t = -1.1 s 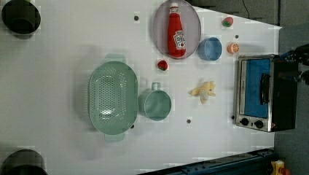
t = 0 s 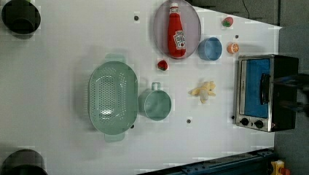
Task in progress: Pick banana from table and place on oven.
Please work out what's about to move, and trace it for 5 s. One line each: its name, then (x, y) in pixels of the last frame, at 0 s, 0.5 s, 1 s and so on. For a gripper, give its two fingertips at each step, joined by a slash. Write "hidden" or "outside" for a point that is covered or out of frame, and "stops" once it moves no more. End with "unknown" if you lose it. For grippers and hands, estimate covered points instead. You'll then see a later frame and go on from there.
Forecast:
peeled toy banana: (203, 91) (203, 91) (203, 91) (203, 93) (201, 91) (215, 87) (245, 89) (274, 91) (298, 93) (291, 94) (284, 94)
black robot gripper: (272, 81)/(279, 104) (245, 82)/(253, 102) (219, 84)/(227, 101) (201, 91)/(210, 106) (198, 90)/(204, 96) (213, 85)/(218, 92) (244, 87)/(249, 93) (275, 88)/(281, 94) (301, 89)/(306, 95) (295, 90)/(300, 98) (288, 90)/(293, 100)

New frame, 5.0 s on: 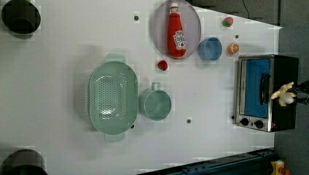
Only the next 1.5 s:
black robot gripper: (288, 90)/(293, 101) (286, 86)/(293, 101) (287, 74)/(296, 92) (291, 92)/(301, 115)

